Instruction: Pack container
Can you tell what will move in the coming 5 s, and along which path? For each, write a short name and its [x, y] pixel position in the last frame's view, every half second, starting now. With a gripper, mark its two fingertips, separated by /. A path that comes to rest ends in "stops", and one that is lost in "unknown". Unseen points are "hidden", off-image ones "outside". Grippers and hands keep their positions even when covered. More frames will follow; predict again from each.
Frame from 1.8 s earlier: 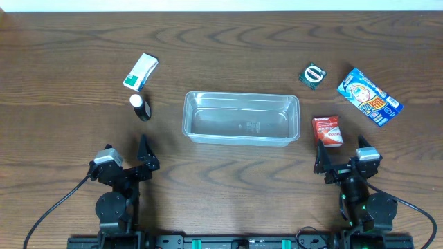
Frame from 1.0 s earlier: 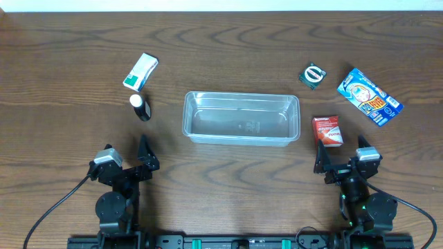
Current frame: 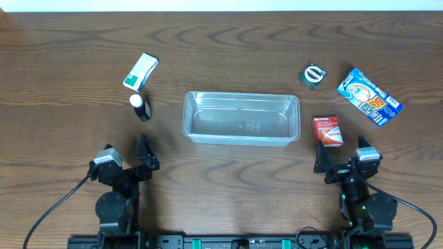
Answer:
blue printed box: [370, 97] [370, 97] [370, 97] [370, 97] [370, 97] [370, 97] [370, 97] [370, 97] [369, 98] [368, 99] [369, 86]
robot's right gripper: [320, 140]/[357, 136] [320, 140]/[357, 136] [315, 141]/[352, 133] [330, 100]/[367, 99] [351, 72]/[389, 71] [360, 84]/[394, 80] [359, 91]/[383, 86] [362, 89]/[383, 85] [365, 91]/[377, 88] [369, 92]/[372, 91] [369, 93]/[369, 93]

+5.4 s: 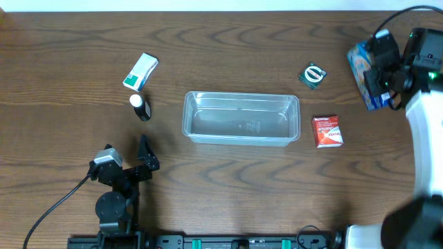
blue printed box: [369, 75] [291, 89] [267, 113] [257, 112] hidden hidden hidden hidden hidden hidden [258, 121]
robot's right gripper: [371, 69]/[371, 69] [290, 92]/[290, 92] [263, 112]/[263, 112] [251, 107]/[251, 107] [251, 108]/[251, 108] [255, 114]/[255, 114] [257, 116]/[257, 116] [259, 114]/[259, 114] [257, 117]/[257, 117] [256, 120]/[256, 115] [254, 128]/[256, 112]

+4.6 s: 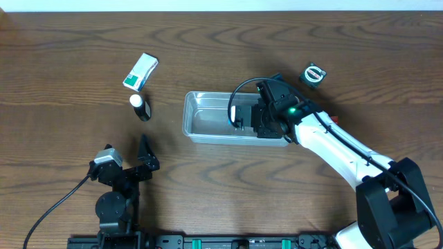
robot's right gripper: [256, 124]/[257, 115] [253, 127]/[254, 110] [248, 122]/[252, 103] [236, 126]/[258, 96] [298, 81]/[337, 72] [320, 105]/[353, 103] [315, 121]/[345, 115] [315, 128]/[342, 120] [318, 125]/[339, 120] [317, 132]/[340, 127] [322, 133]/[335, 131]

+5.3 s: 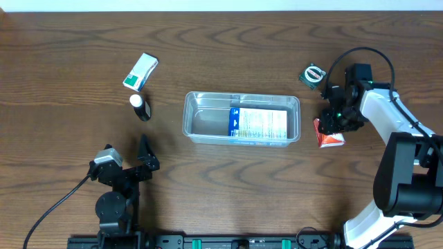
red and white box: [329, 131] [316, 108] [299, 78] [230, 83] [198, 112] [205, 113] [203, 118] stops
robot's right gripper: [322, 130]/[335, 127] [318, 100]/[332, 99] [299, 71]/[313, 71] [218, 81]/[233, 77] [189, 111]/[204, 107] [198, 108]/[215, 107] [196, 113]/[212, 114] [193, 114]/[212, 115] [193, 114]/[212, 115] [200, 116]/[208, 116] [204, 116]/[204, 116]

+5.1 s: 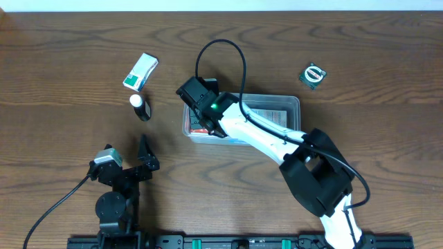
small dark green box: [313, 75] [313, 75] [313, 75] [313, 75] [313, 75] [313, 75] [313, 75] [313, 75] [313, 75] hidden [272, 65]
robot's right gripper: [204, 117]/[204, 117] [203, 117]/[203, 117] [199, 106]/[205, 105] [254, 62]/[279, 62] [312, 49]/[337, 56] [301, 57]/[325, 64] [307, 67]/[330, 77] [305, 74]/[327, 84] [309, 75]/[325, 81] [307, 62]/[325, 68] [265, 59]/[279, 64]

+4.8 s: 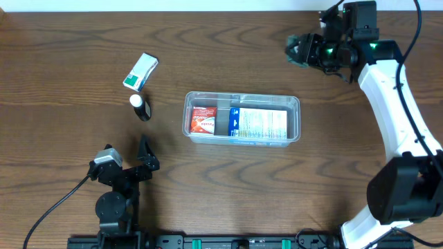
small dark green box: [297, 50] [234, 87] [201, 115] hidden hidden hidden hidden hidden hidden [201, 118] [201, 118]
robot's right gripper: [286, 49]/[302, 55] [224, 93]/[239, 92] [193, 125]/[211, 120] [201, 117]/[220, 114] [192, 119]/[211, 117] [193, 121]/[211, 120] [190, 118]/[210, 117] [189, 117]/[211, 117] [189, 117]/[211, 117] [195, 104]/[222, 103] [290, 52]/[325, 64]

